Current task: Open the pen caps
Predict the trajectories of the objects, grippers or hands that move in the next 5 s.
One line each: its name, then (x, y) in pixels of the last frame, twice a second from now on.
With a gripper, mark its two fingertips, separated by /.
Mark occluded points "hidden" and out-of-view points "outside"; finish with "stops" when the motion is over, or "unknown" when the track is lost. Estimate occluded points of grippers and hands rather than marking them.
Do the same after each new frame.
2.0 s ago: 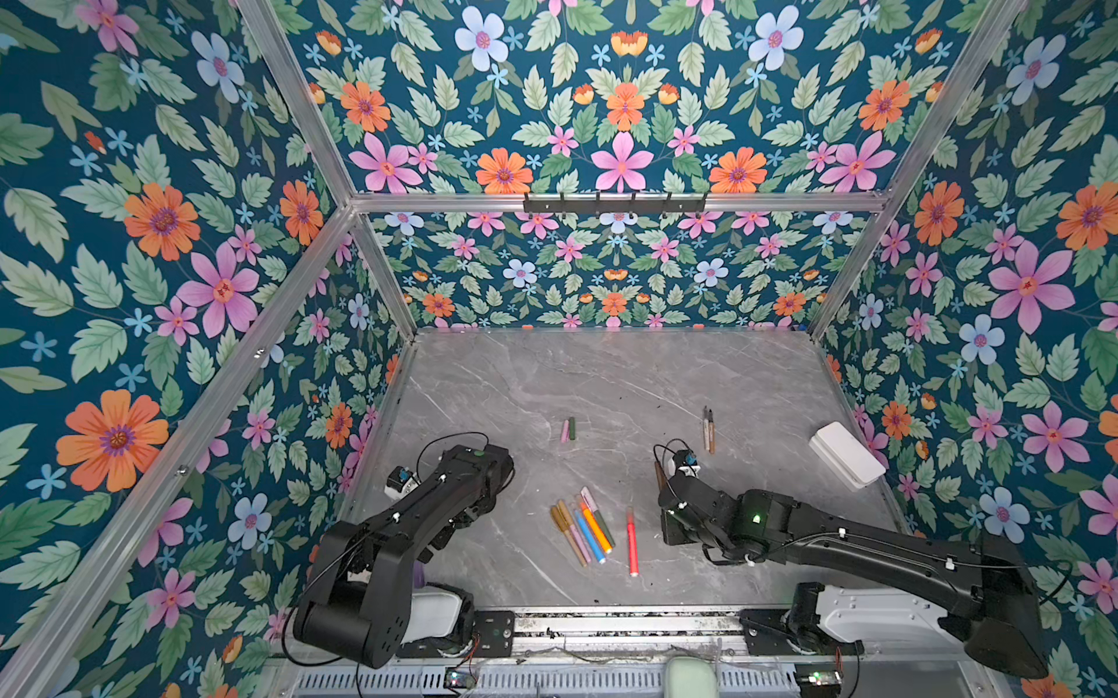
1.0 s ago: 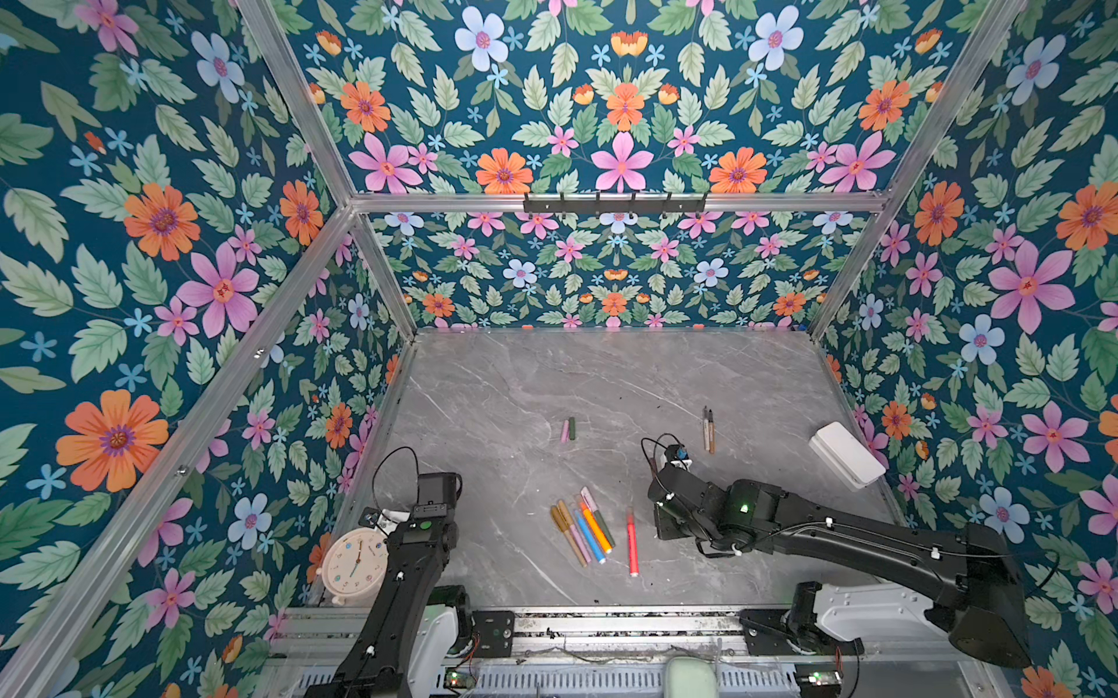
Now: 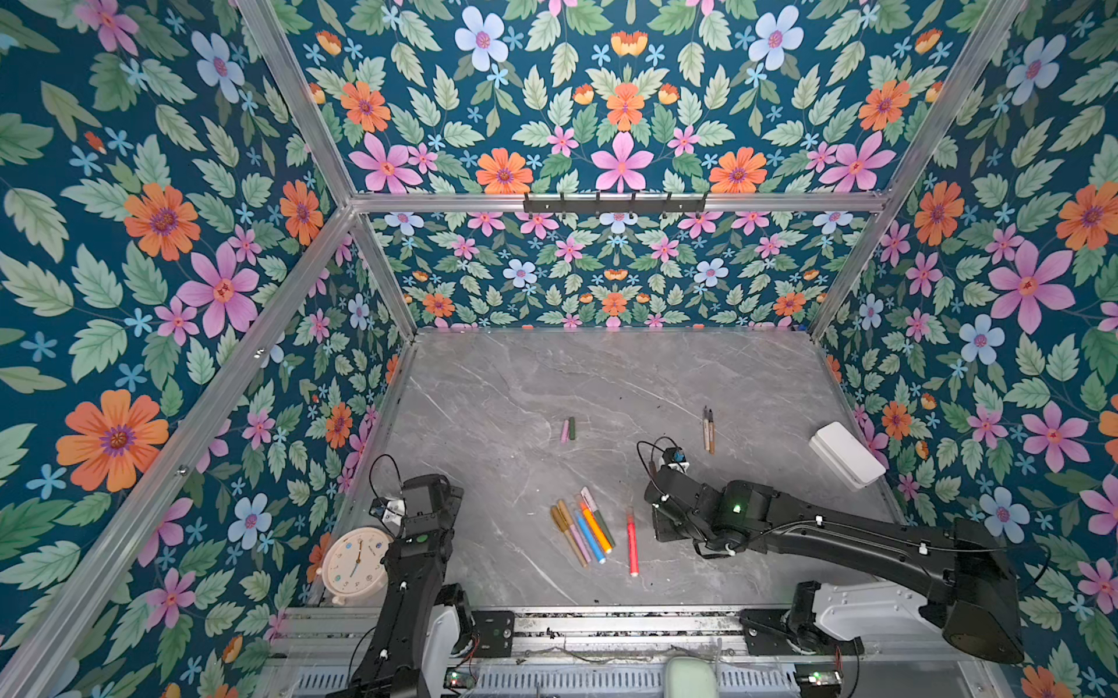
purple marker: hidden hidden hidden hidden hidden (500, 556) (505, 554) (506, 553) (517, 556) (555, 541) (568, 536)
brown pen: (659, 492) (662, 494) (662, 494) (666, 495) (670, 496) (676, 497) stops
brown pen cap: (653, 469) (657, 471) (657, 471) (661, 473) (665, 475) (671, 476) stops
robot's left gripper: (437, 533)/(450, 495) (429, 567)/(449, 520) (434, 589)/(456, 542) (437, 593)/(461, 547) (455, 581)/(481, 538) (505, 540)/(527, 499) (486, 525)/(513, 485) (482, 566)/(512, 525) (501, 561)/(530, 522) (545, 551)/(576, 516) (552, 541)/(583, 508)

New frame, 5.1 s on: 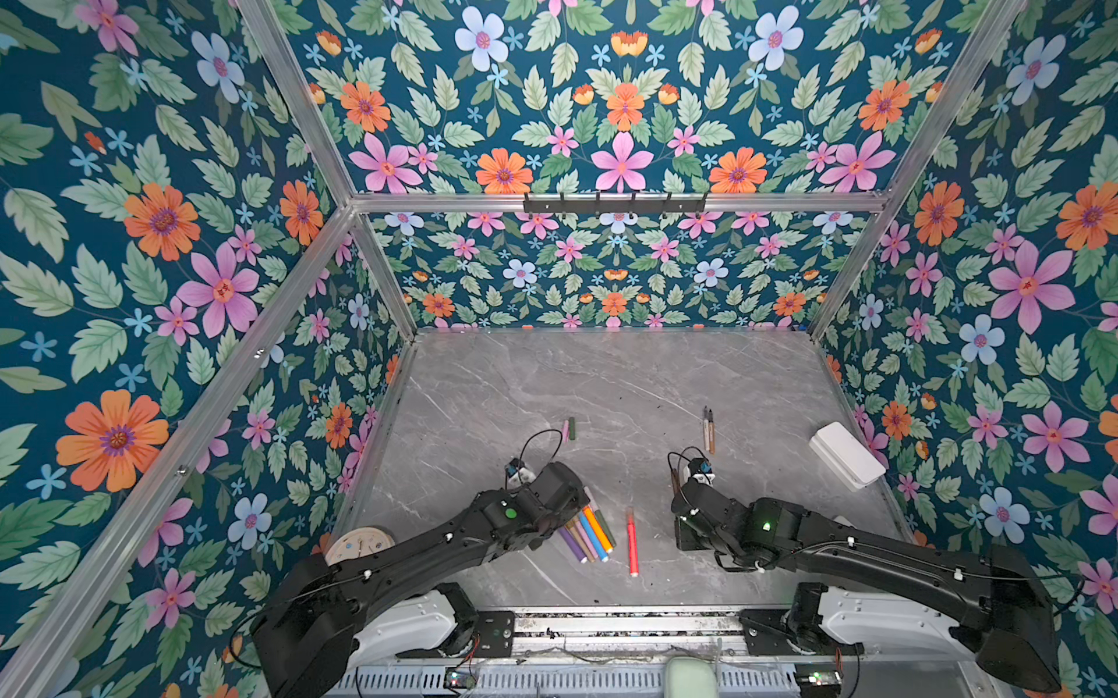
brown pen: (680, 499) (657, 496) (654, 498) (652, 494) (652, 494) (655, 494) (667, 499) (691, 501) (701, 481) (708, 457) (715, 433)
brown pen cap: (674, 478) (648, 470) (645, 471) (642, 466) (643, 457) (628, 422) (590, 386) (566, 431) (558, 441) stops
robot's left gripper: (546, 524)/(580, 494) (588, 460)/(626, 464) (633, 465)/(655, 465) (651, 470)/(662, 469) (657, 469)/(660, 469) (653, 455)/(656, 454) (600, 386)/(604, 385) (544, 438)/(552, 436) (545, 429)/(553, 428) (531, 450)/(541, 447) (517, 431)/(538, 428)
robot's right gripper: (678, 524)/(682, 523) (659, 515)/(662, 514) (657, 516)/(660, 514) (652, 511)/(655, 510) (650, 512)/(657, 509) (647, 507)/(650, 505) (659, 519)/(662, 518) (683, 519)/(687, 518) (692, 520)/(696, 519) (737, 471)/(740, 473) (719, 440)/(722, 441)

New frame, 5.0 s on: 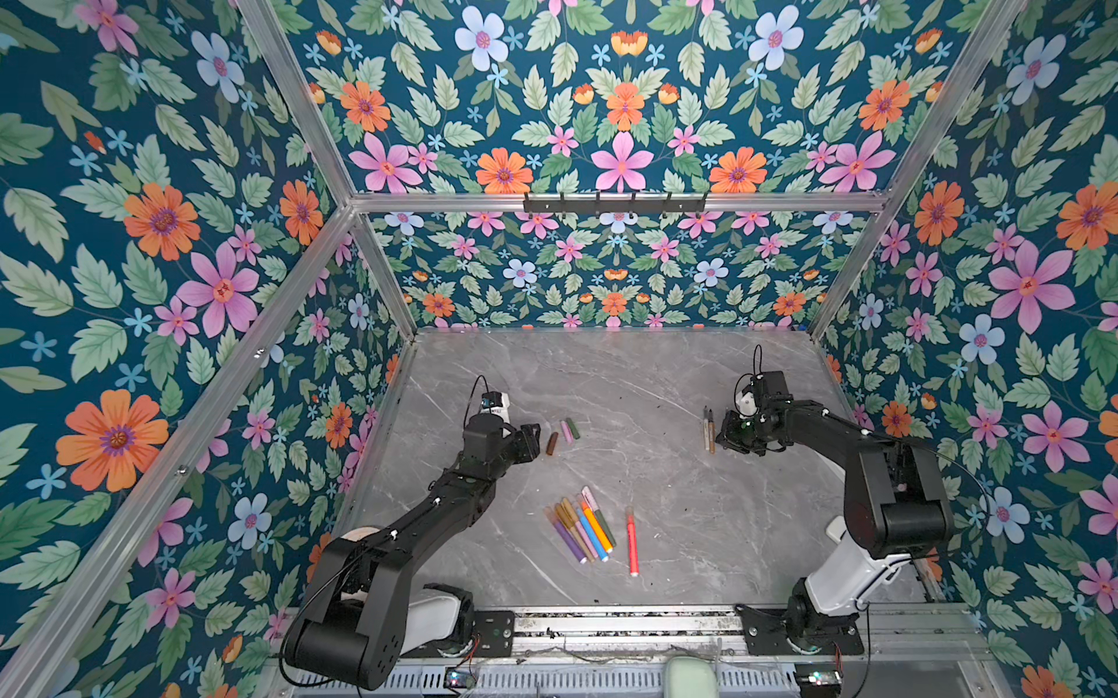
robot's left gripper: (517, 431)/(538, 428) (515, 430)/(537, 426) (516, 437)/(538, 432) (533, 464)/(535, 463) (545, 455)/(548, 453) (550, 449)/(552, 448) (555, 443)/(557, 441) (553, 444)/(557, 442) (520, 434)/(553, 433) (504, 460)/(539, 455) (504, 466)/(539, 458)
robot's right gripper: (719, 440)/(722, 441) (714, 433)/(727, 440) (716, 432)/(733, 440) (715, 479)/(731, 487) (716, 477)/(732, 485) (716, 476)/(732, 484) (716, 477)/(732, 485) (705, 482)/(722, 487) (634, 527)/(646, 522) (608, 532)/(617, 528) (608, 535)/(617, 530)

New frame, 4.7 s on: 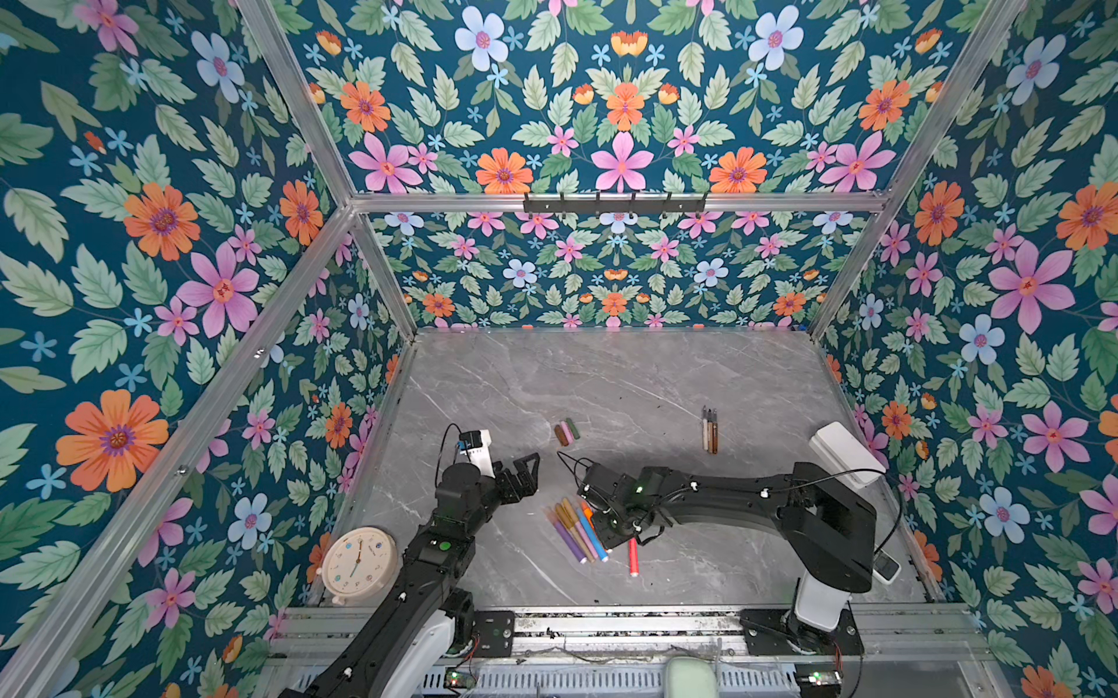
pale pink pen cap: hidden hidden hidden hidden (604, 468) (603, 467) (601, 466) (603, 462) (599, 458) (578, 432) (551, 422)
robot's left gripper: (503, 464)/(538, 457) (504, 466)/(539, 458) (506, 467)/(540, 458) (511, 469)/(544, 460) (556, 464)/(593, 458) (572, 462)/(600, 456) (597, 462)/(610, 460) (606, 458)/(608, 458) (608, 459)/(610, 458) (564, 407)/(567, 406) (549, 435)/(552, 433)
robot's right gripper: (605, 533)/(614, 529) (612, 535)/(620, 530) (613, 531)/(619, 528) (611, 506)/(614, 505) (626, 512)/(629, 511) (614, 510)/(617, 509) (611, 508)/(614, 507) (612, 507)/(615, 506) (606, 504)/(613, 501) (601, 526)/(604, 524) (603, 522)/(607, 521)

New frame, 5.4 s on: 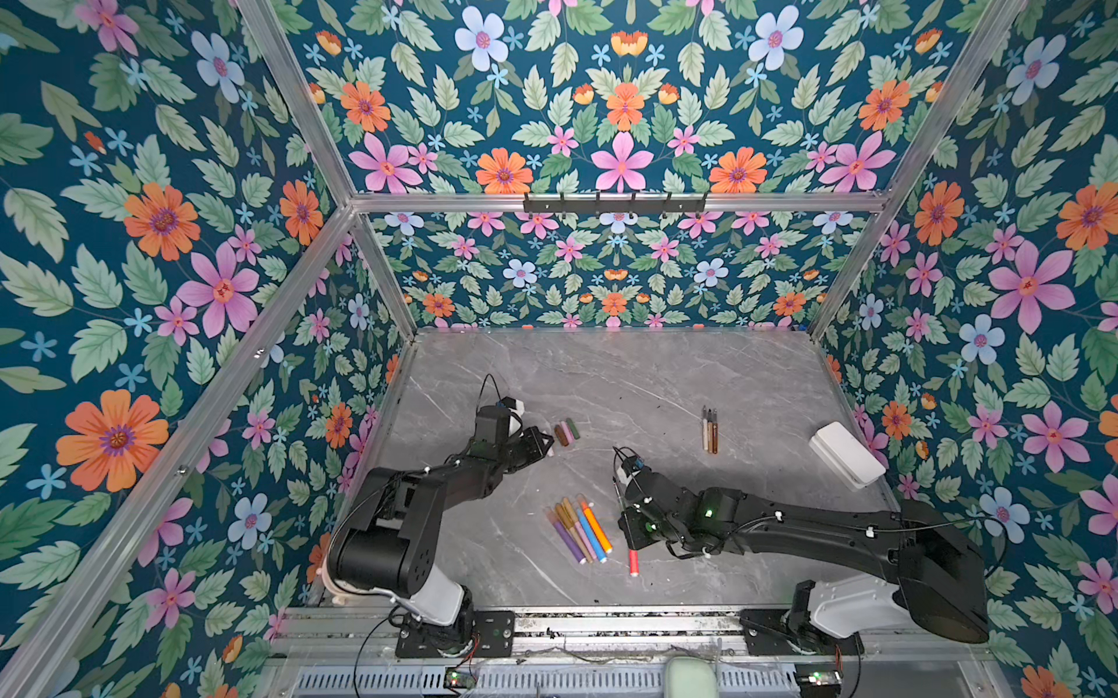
pale pink pen: (624, 511) (634, 511) (636, 511) (642, 508) (691, 484) (739, 455) (727, 434) stops
robot's right gripper: (621, 523)/(625, 522) (633, 523)/(637, 522) (635, 523)/(639, 521) (637, 522)/(641, 521) (697, 487)/(701, 487) (732, 462)/(735, 464) (724, 439)/(728, 440) (720, 438)/(725, 440) (717, 433)/(728, 439) stops

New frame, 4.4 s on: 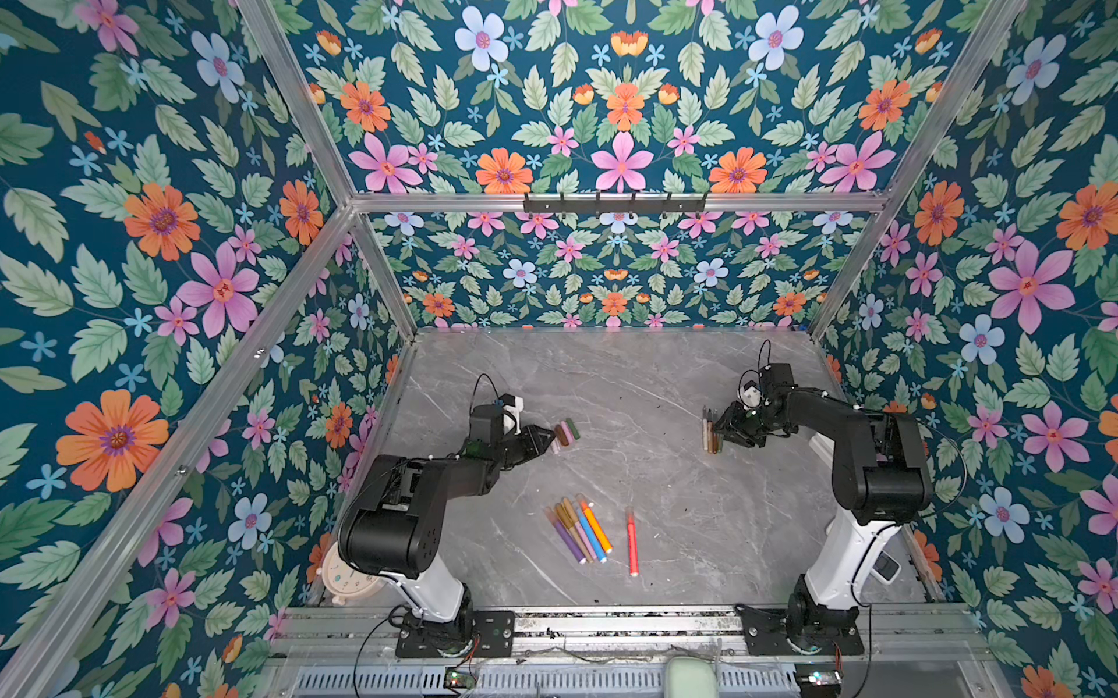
gold-capped pen: (571, 530) (571, 530) (571, 530) (571, 530) hidden hidden hidden hidden hidden hidden (638, 475)
robot's left gripper: (546, 438)/(554, 434) (547, 438)/(554, 435) (547, 438)/(554, 435) (546, 437)/(554, 433) (492, 427)/(526, 420) (479, 429)/(514, 418) (479, 431)/(514, 419) (479, 431)/(514, 419) (479, 431)/(514, 419) (488, 430)/(519, 423) (515, 412)/(542, 410)
robot's right gripper: (714, 429)/(725, 437) (713, 427)/(724, 435) (721, 425)/(733, 433) (646, 487)/(660, 486) (586, 540)/(594, 536) (579, 546)/(585, 541) (579, 549)/(587, 544) (581, 553)/(589, 548) (581, 548)/(584, 546) (592, 517)/(595, 515) (639, 494)/(643, 493)

